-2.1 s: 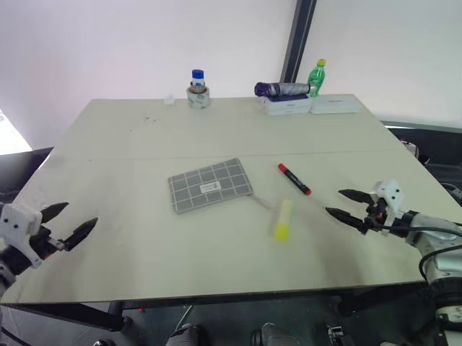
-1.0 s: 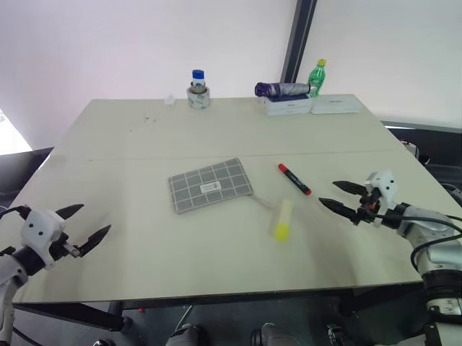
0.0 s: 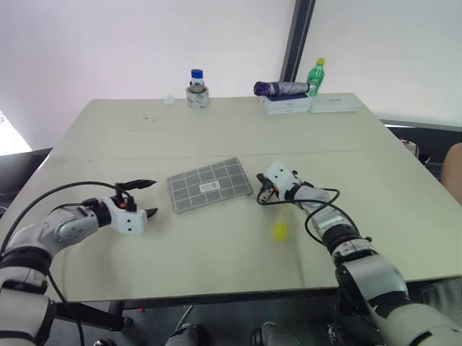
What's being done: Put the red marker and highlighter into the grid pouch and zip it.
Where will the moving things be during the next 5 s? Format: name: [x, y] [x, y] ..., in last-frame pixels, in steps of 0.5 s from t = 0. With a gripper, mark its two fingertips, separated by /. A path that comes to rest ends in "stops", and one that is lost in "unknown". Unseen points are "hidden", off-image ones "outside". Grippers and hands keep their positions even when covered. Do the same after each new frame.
gray grid pouch: [211, 185] [211, 185] [203, 186] [199, 185] [193, 185] [196, 178] [201, 176] [203, 182] [208, 190] [215, 188] [213, 185]
left gripper: [157, 182]/[158, 209] [173, 179]/[171, 203] [178, 179]/[173, 204] [177, 185]/[174, 202] [175, 192]/[173, 199] [176, 187]/[175, 193] [180, 185]/[179, 192] [184, 191]/[183, 198] [193, 198]/[191, 205] [200, 195]/[197, 202] [196, 193]/[195, 199]
right gripper: [257, 175]/[256, 193] [256, 185]/[252, 195] [245, 181]/[243, 193] [251, 167]/[242, 182] [258, 149]/[241, 167] [250, 167]/[239, 179] [240, 176]/[233, 182] [231, 188]/[229, 190] [209, 206]/[206, 209] [193, 206]/[190, 213] [211, 195]/[203, 217]

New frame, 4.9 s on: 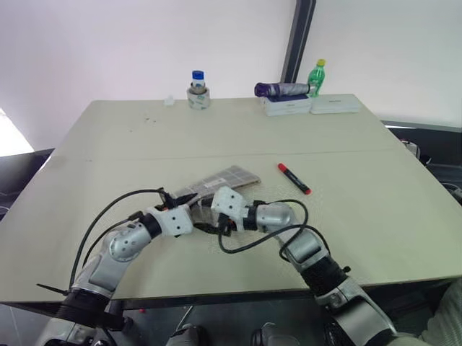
gray grid pouch: [214, 186] [208, 180] [200, 185] [201, 185] [201, 185] [203, 183] [208, 185] [218, 192] [212, 197] [222, 186] [215, 188]
yellow highlighter: [284, 220] [284, 220] [286, 221] [288, 220] [274, 213] [253, 202] [240, 196] [230, 203] [224, 203] hidden hidden
left gripper: [199, 193]/[196, 200] [188, 190]/[188, 197] [180, 195]/[181, 201] [181, 194]/[181, 200] [181, 195]/[181, 202] [184, 192]/[184, 199] [190, 192]/[190, 199] [206, 207]/[203, 213] [202, 202]/[201, 209] [197, 193]/[197, 200] [189, 193]/[190, 200]
right gripper: [197, 202]/[192, 224] [266, 168]/[248, 187] [303, 206]/[276, 221] [290, 220]/[267, 228] [277, 215]/[269, 223] [260, 202]/[251, 211] [248, 195]/[239, 205] [232, 196]/[230, 208] [227, 196]/[226, 208] [237, 178]/[232, 212] [305, 180]/[281, 198]

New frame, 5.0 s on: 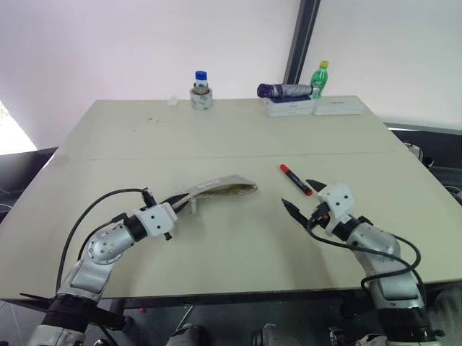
gray grid pouch: [215, 188] [218, 189] [217, 190] [219, 188] [220, 188] [220, 187] [223, 186] [227, 190] [232, 194] [237, 197] [241, 199]
red and black marker: [299, 181] [299, 181] [292, 181] [264, 182] [254, 195] [248, 199] [251, 189] [248, 191] [244, 193] [244, 194] hidden
left gripper: [189, 193]/[190, 200] [192, 193]/[192, 200] [191, 195]/[192, 201] [193, 192]/[194, 198] [195, 191]/[195, 198] [195, 191]/[195, 198] [197, 189]/[198, 196] [201, 191]/[202, 197] [205, 193]/[206, 199] [212, 199]/[212, 205] [219, 203]/[218, 210]
right gripper: [305, 180]/[281, 198] [304, 183]/[290, 187] [296, 184]/[290, 189] [274, 187]/[270, 195] [267, 195]/[264, 205] [262, 197]/[259, 207] [262, 187]/[260, 197] [264, 187]/[259, 207] [266, 187]/[259, 217] [249, 212]/[240, 243] [222, 214]/[213, 233]

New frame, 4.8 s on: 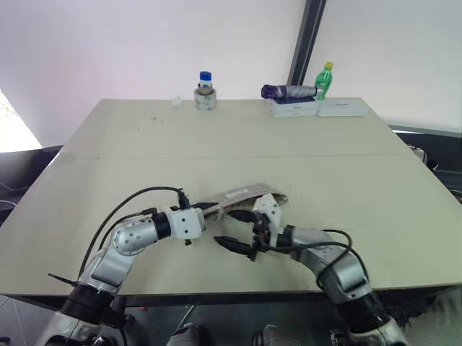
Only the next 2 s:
gray grid pouch: [240, 199] [241, 199] [237, 200] [228, 202] [219, 205]
left gripper: [219, 203]/[218, 210] [219, 204]/[219, 210] [208, 203]/[211, 211] [179, 198]/[190, 212] [151, 193]/[170, 212]
right gripper: [226, 213]/[213, 238] [217, 217]/[212, 227] [231, 217]/[227, 224] [262, 209]/[256, 223] [294, 201]/[285, 222]

